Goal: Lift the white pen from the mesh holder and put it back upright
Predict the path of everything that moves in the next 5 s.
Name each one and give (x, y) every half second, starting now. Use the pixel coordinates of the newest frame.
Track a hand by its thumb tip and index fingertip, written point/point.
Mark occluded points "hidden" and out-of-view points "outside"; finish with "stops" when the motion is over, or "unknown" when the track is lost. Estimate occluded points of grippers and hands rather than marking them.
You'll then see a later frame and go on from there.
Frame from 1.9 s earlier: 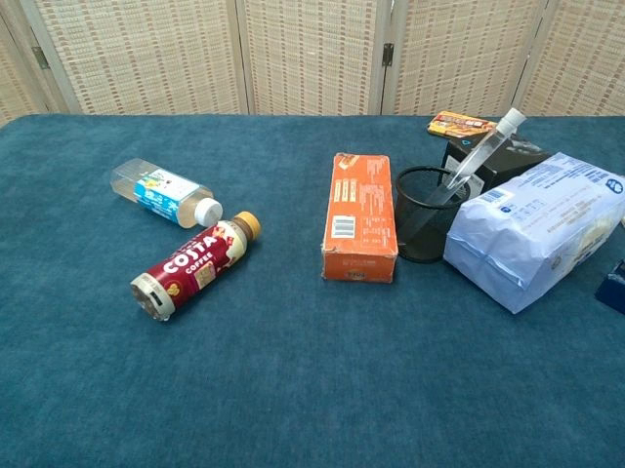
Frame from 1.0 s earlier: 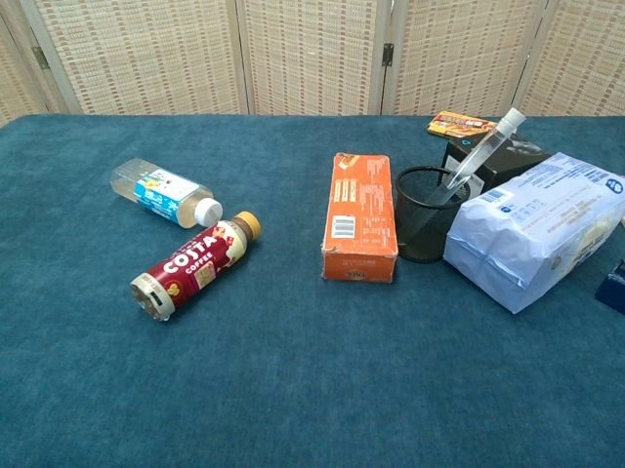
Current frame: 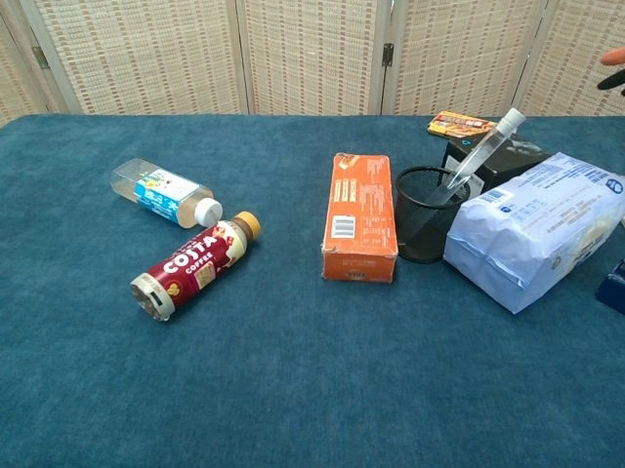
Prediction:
clear tube-shaped pen with white cap: (458, 177) (455, 177) (434, 177) (403, 181) (425, 202) (424, 199) (424, 199) (424, 199) (424, 199) (426, 189) (443, 131)
black mesh pen holder: (428, 214) (426, 215) (418, 220) stops
orange cardboard box: (359, 218) (359, 218) (351, 219) (346, 219) stops
robot hand with orange fingertips: (623, 115)/(603, 59) (526, 131)/(511, 73) (450, 127)/(436, 64) (394, 131)/(371, 58) (411, 110)/(376, 13) (490, 155)/(440, 111) (493, 204)/(447, 171) (449, 211)/(415, 184) (435, 211)/(411, 192) (434, 197)/(415, 184) (454, 133)/(438, 118)

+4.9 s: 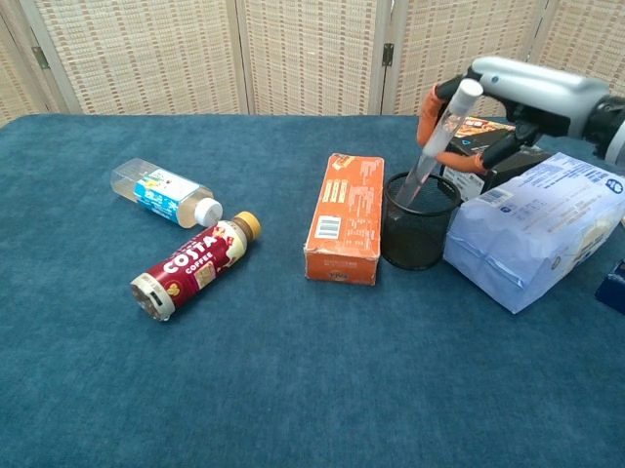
clear tube-shaped pen with white cap: (433, 150) (483, 57) (502, 70) (521, 80) (540, 79) (556, 78) (545, 63) (548, 59) (508, 72) (473, 105) (454, 148)
robot hand with orange fingertips: (438, 156)/(423, 141) (514, 41)/(496, 26) (526, 58)/(507, 44) (539, 70)/(520, 57) (557, 69)/(537, 57) (570, 74)/(551, 59) (573, 45)/(553, 32) (568, 49)/(550, 34) (530, 57)/(510, 45) (484, 100)/(468, 90) (460, 146)/(446, 136)

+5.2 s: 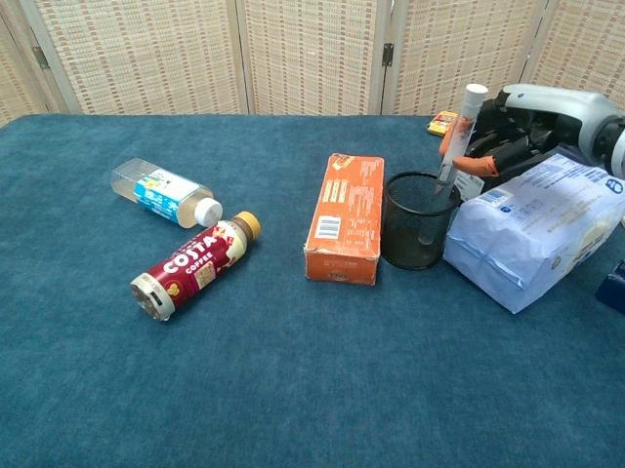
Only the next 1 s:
clear tube-shaped pen with white cap: (451, 165) (433, 175) (433, 179)
robot hand with orange fingertips: (456, 163)/(443, 152) (554, 105)/(532, 29) outside

